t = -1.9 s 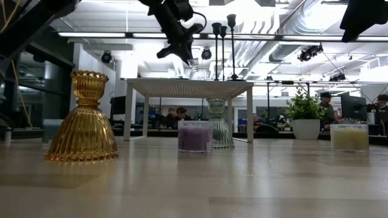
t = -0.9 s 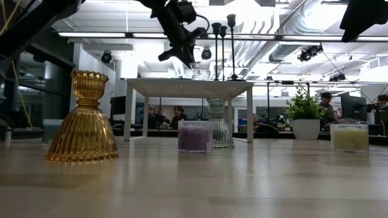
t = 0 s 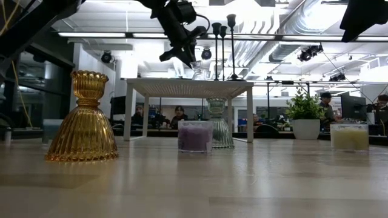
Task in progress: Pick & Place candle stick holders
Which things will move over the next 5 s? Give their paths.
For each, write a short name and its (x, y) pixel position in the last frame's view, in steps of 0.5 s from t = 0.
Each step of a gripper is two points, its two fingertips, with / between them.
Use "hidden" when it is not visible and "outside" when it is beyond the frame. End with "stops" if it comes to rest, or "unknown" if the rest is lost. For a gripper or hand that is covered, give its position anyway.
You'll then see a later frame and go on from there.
robot's left gripper: (192, 68)/(195, 67) (192, 69)/(198, 65) (187, 57)/(193, 53) (166, 42)/(171, 38) (159, 43)/(163, 39) (133, 47)/(137, 42) (110, 53)/(114, 45) (99, 62)/(99, 51) (97, 65)/(95, 54) (90, 59)/(85, 46) (89, 77)/(84, 66)
robot's right gripper: (342, 31)/(343, 42) (342, 31)/(343, 42) (343, 31)/(344, 42) (343, 31)/(344, 42) (344, 31)/(345, 42) (346, 31)/(346, 42) (346, 32)/(345, 42) (344, 1)/(337, 18) (358, 9)/(344, 32) (362, 27)/(346, 51) (362, 32)/(347, 56)

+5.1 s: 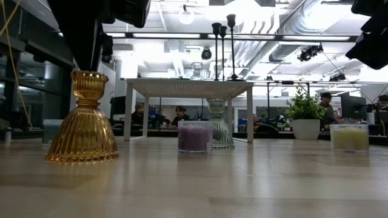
amber glass candlestick holder: (83, 117) (81, 117) (77, 116) (96, 90) (143, 37) (166, 27) (178, 35) (188, 49) (196, 61) (195, 66) (197, 66)
robot's left gripper: (90, 76)/(85, 66) (90, 94)/(86, 86) (85, 91)/(84, 88) (93, 73)/(93, 72) (147, 19)/(148, 17) (162, 15)/(163, 14) (170, 32)/(171, 31) (186, 47)/(187, 46) (188, 52)/(189, 51) (190, 59)/(191, 58) (190, 59)/(191, 59)
robot's right gripper: (363, 32)/(348, 56) (365, 31)/(349, 55) (367, 31)/(351, 56) (368, 32)/(352, 56) (368, 32)/(352, 57) (368, 35)/(352, 59) (361, 37)/(348, 60) (352, 41)/(342, 62) stops

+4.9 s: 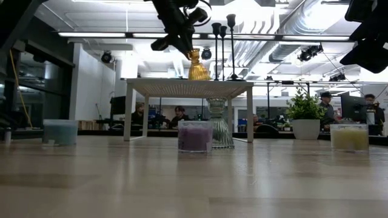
robot's left gripper: (190, 59)/(191, 59) (187, 55)/(188, 54) (185, 57)/(186, 56) (186, 58)/(187, 57) (188, 59)/(189, 59) (186, 60)/(190, 58) (189, 59)/(193, 57) (183, 51)/(190, 47) (165, 37)/(171, 33) (175, 16)/(177, 11) (183, 38)/(184, 33)

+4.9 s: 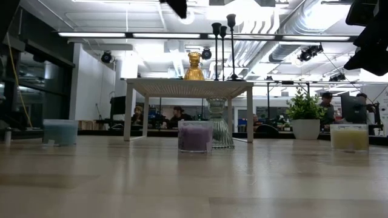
pale green glass candlestick holder: (217, 124) (217, 124) (217, 124) (217, 124) (217, 124) (217, 124) (217, 124) (217, 124) (217, 123) (218, 117) (202, 75)
robot's left gripper: (183, 24)/(184, 18) (178, 77)/(180, 72) (177, 101)/(180, 97) (186, 111)/(186, 110) (193, 117)/(195, 117) (209, 112)/(213, 111) (220, 113)/(226, 111) (221, 113)/(225, 111) (221, 112)/(225, 110) (223, 105)/(227, 102) (209, 63)/(210, 56)
robot's right gripper: (355, 47)/(346, 68) (364, 48)/(353, 69) (360, 52)/(349, 72) (356, 60)/(344, 75) (355, 64)/(345, 78) (355, 67)/(345, 81) (355, 68)/(346, 82) (356, 68)/(346, 82) (356, 68)/(346, 82) (359, 68)/(348, 82) (359, 68)/(348, 82)

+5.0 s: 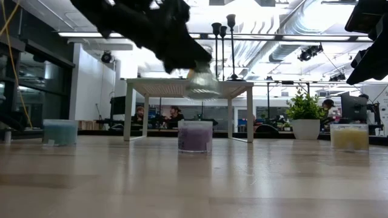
pale green glass candlestick holder: (202, 75) (173, 41) (164, 47) (169, 63) (174, 72) (176, 71) (176, 72) (178, 75) stops
robot's left gripper: (209, 63)/(210, 56) (177, 35)/(180, 30) (167, 40)/(171, 39) (172, 62)/(177, 61) (177, 65)/(182, 65) (176, 69)/(181, 69) (179, 65)/(183, 64) (181, 71)/(184, 69) (180, 72)/(183, 71) (182, 74)/(185, 73) (179, 75)/(184, 74)

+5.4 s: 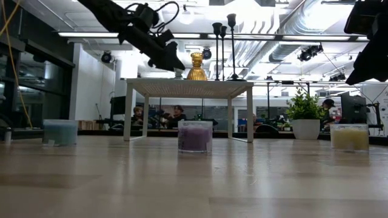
yellow candle in glass jar: (350, 138) (350, 138) (350, 138) (350, 138) (350, 138) (350, 138) (351, 137) (347, 131) (320, 96) (282, 44) (256, 10)
robot's left gripper: (177, 69)/(184, 67) (165, 57)/(170, 54) (152, 43)/(157, 38) (150, 44)/(154, 39) (150, 44)/(154, 39) (150, 44)/(154, 39) (150, 44)/(154, 39) (150, 44)/(154, 39) (150, 44)/(155, 39) (157, 35)/(157, 23) (159, 28)/(162, 6)
robot's right gripper: (355, 67)/(347, 82) outside outside outside/(380, 145) (367, 141)/(359, 142) (345, 138)/(343, 140) (349, 139)/(343, 142) (346, 137)/(341, 140) (333, 113)/(327, 123) (277, 39)/(273, 55) (247, 2)/(245, 19)

